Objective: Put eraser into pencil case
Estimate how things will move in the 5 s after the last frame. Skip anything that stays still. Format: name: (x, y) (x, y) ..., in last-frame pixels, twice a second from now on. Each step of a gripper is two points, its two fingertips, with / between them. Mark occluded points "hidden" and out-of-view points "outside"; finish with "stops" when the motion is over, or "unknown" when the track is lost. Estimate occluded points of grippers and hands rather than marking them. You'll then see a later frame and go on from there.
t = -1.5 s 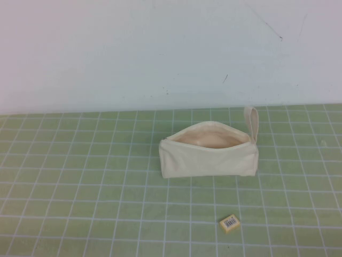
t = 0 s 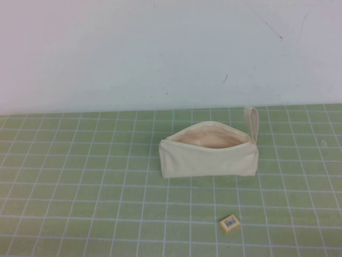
robot's right gripper: outside outside outside outside outside (337, 198)/(337, 198) (243, 221)/(245, 218) (222, 225)/(234, 209) (225, 227)/(234, 215) (227, 226)/(231, 219) (219, 234)/(232, 217)

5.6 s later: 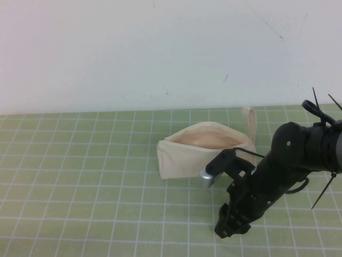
robot's right gripper: (221, 233)/(228, 223) (212, 222)/(217, 214) (217, 229)/(219, 222) (248, 244)/(248, 244) outside/(218, 256) outside/(206, 254) outside (194, 166)/(189, 154) (204, 131)/(208, 117) (220, 106)/(220, 104) (303, 95)/(303, 94)

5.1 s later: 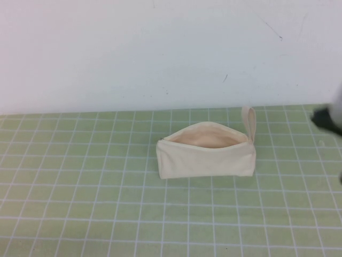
robot's right gripper: (315, 120)/(315, 119) (338, 245)/(338, 245) outside outside outside outside outside outside stops

